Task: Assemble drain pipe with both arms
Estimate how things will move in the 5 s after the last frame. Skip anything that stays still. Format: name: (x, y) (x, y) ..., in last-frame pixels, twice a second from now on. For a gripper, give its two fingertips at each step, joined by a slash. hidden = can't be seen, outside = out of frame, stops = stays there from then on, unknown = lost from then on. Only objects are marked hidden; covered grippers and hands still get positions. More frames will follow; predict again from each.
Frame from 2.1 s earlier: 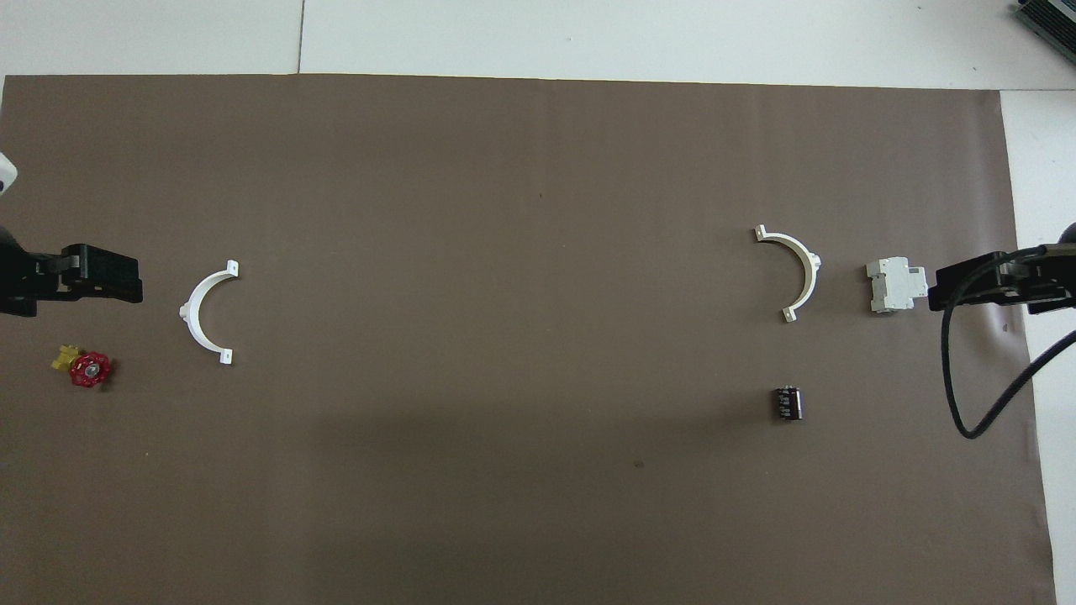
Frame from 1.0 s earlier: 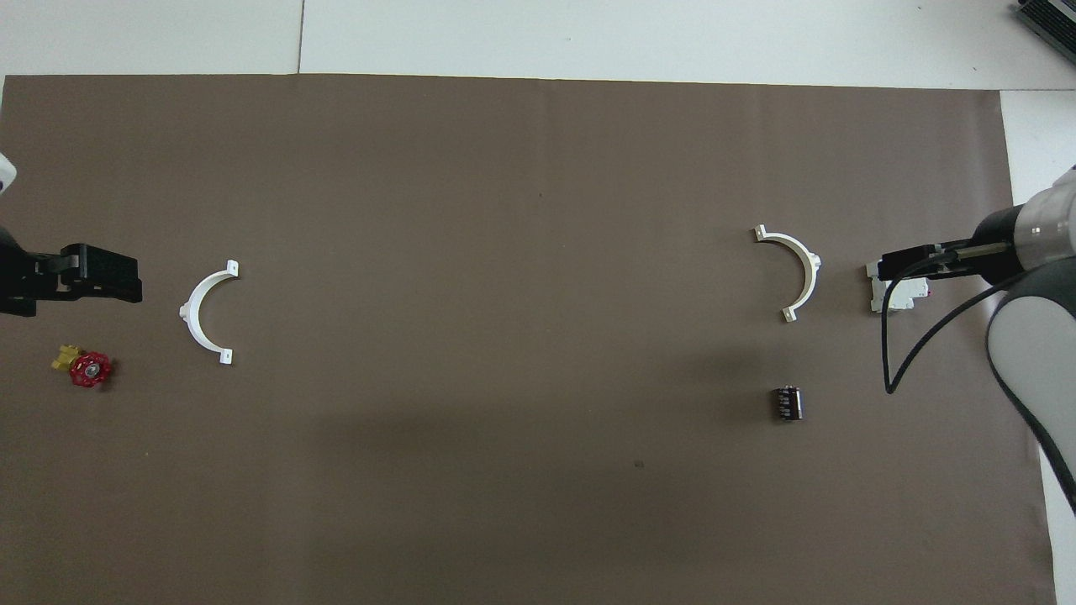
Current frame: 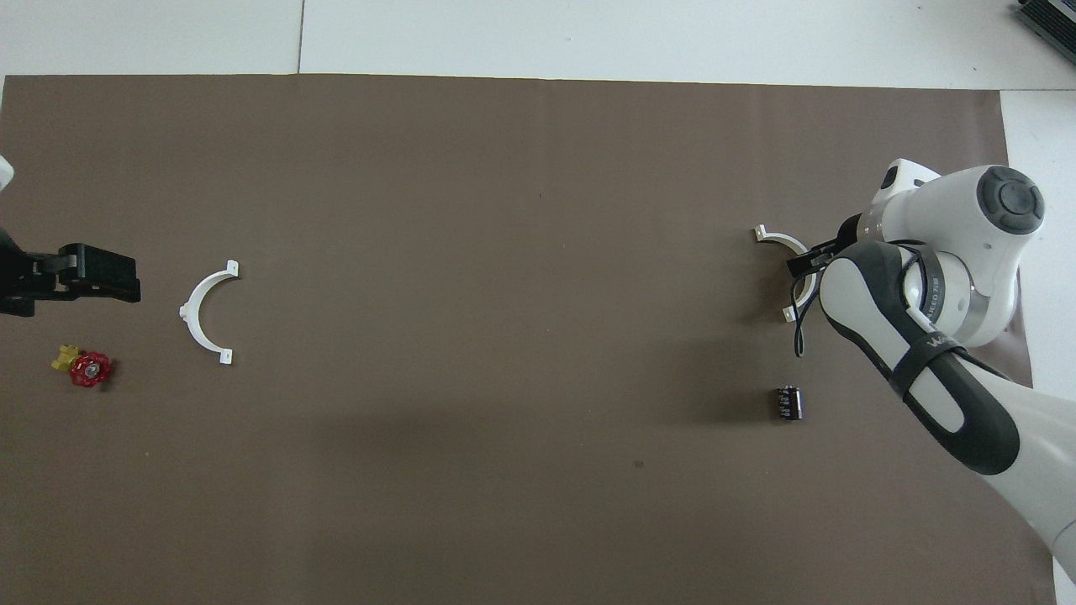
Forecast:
white half-ring pipe clamp: (790, 272) (783, 267) (740, 259) (623, 270) (561, 296) (545, 315) stops
robot's left gripper: (128, 289)/(27, 303) (129, 290)/(29, 304) (130, 290)/(30, 304) (130, 290)/(30, 304) (130, 289)/(30, 304) (130, 289)/(30, 303) (130, 289)/(30, 303) (128, 289)/(29, 303) (138, 274)/(50, 292) (192, 288)/(123, 306) (202, 320)/(143, 348)
robot's right gripper: (835, 247)/(792, 265) (815, 259)/(805, 264) (771, 248)/(759, 250) (642, 271)/(629, 271) (576, 301)/(563, 301) (567, 314)/(555, 314) (569, 319)/(556, 319) (581, 316)/(542, 318) (647, 281)/(584, 275) (822, 259)/(751, 251) (998, 274)/(916, 271)

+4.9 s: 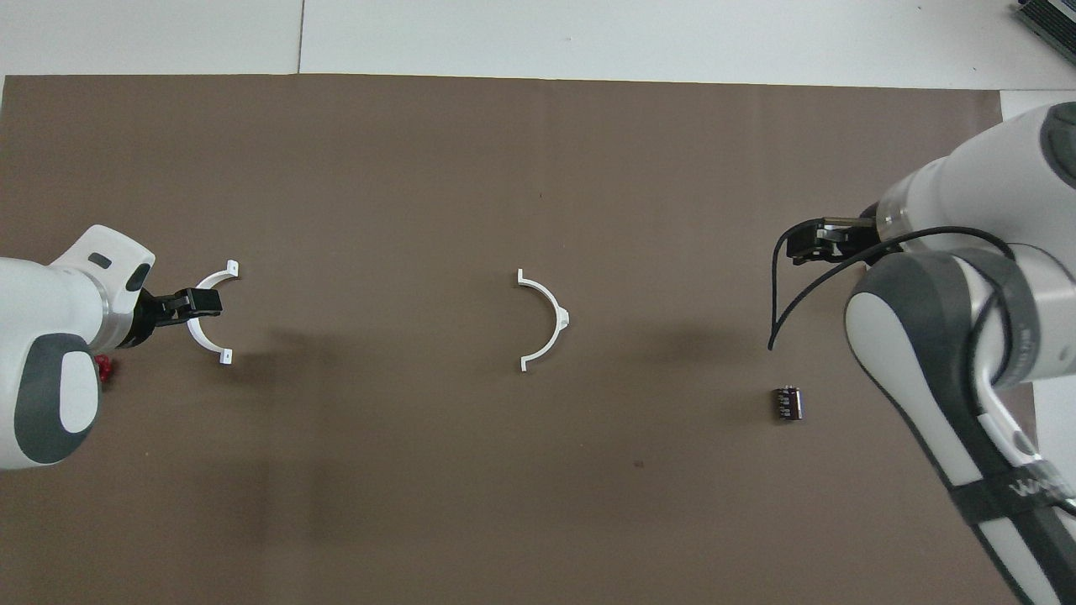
white half-ring pipe clamp: (209, 313) (209, 313) (209, 313) (209, 313) (224, 315) (273, 308) (391, 299) (474, 313) (482, 310) (482, 313) (492, 321)
robot's left gripper: (204, 321)/(144, 347) (214, 321)/(158, 349) (220, 325)/(164, 349) (226, 326)/(172, 349) (214, 332)/(197, 339) (254, 317)/(249, 319) (401, 333)/(397, 335) (470, 342)/(466, 345) (480, 333)/(477, 336) (480, 336)/(478, 340) (491, 346)/(488, 349)
robot's right gripper: (959, 271)/(880, 265) (1073, 282)/(978, 279) (1062, 295)/(969, 292) (1036, 295)/(944, 289) (1038, 295)/(945, 289) (1034, 298)/(943, 292) (1033, 298)/(942, 294) (1036, 297)/(944, 293) (1044, 297)/(952, 294) (1051, 282)/(959, 278) (1047, 282)/(955, 278)

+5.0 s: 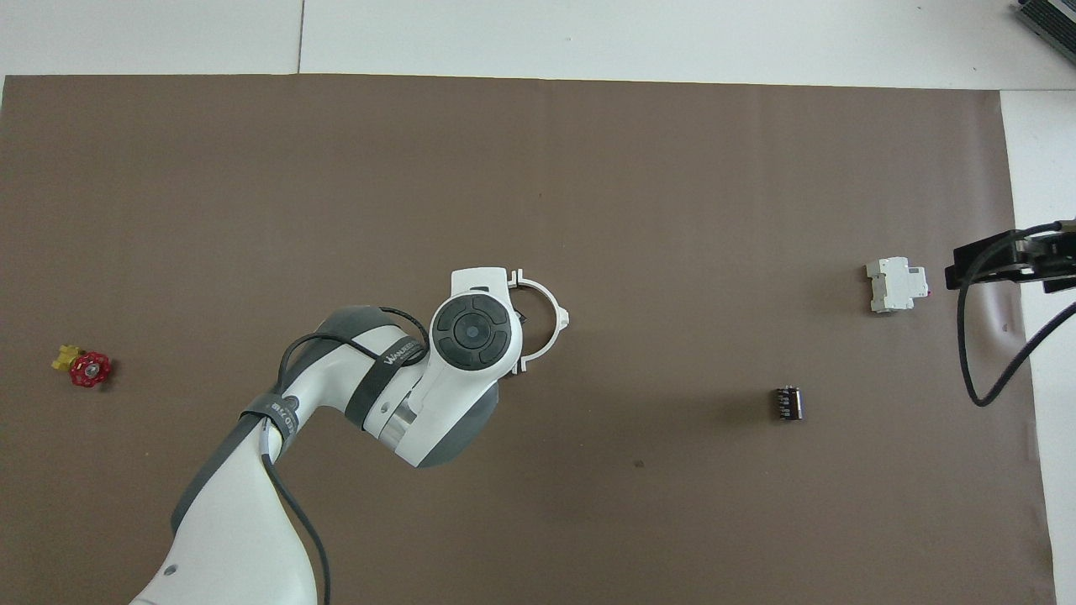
robot's left gripper: (491, 346)/(488, 349) (494, 341)/(491, 344) (494, 340)/(491, 344) (497, 338)/(491, 346) (498, 338)/(490, 348) (504, 330)/(484, 356) (501, 302)/(466, 348) (373, 292)/(309, 342) (116, 325)/(16, 351) (41, 339)/outside (63, 338)/outside

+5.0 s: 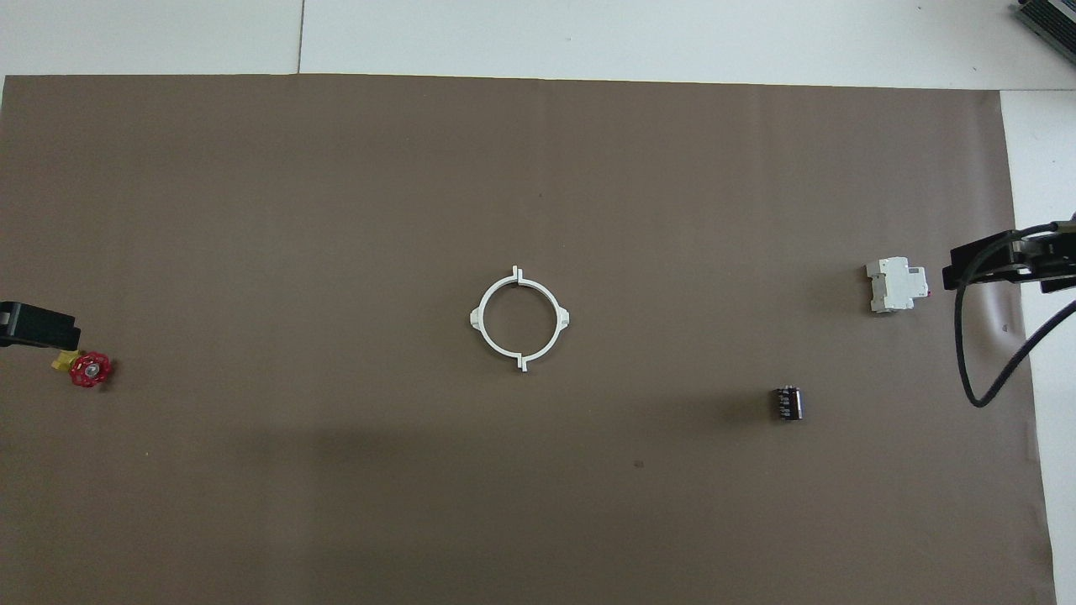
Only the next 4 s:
robot's left gripper: (66, 337)/outside (123, 305)/(27, 309) (121, 298)/(24, 304) (121, 297)/(24, 303) (111, 281)/(11, 287) (112, 280)/(12, 285) (119, 279)/(21, 285) (132, 280)/(37, 285) (129, 278)/(33, 283)

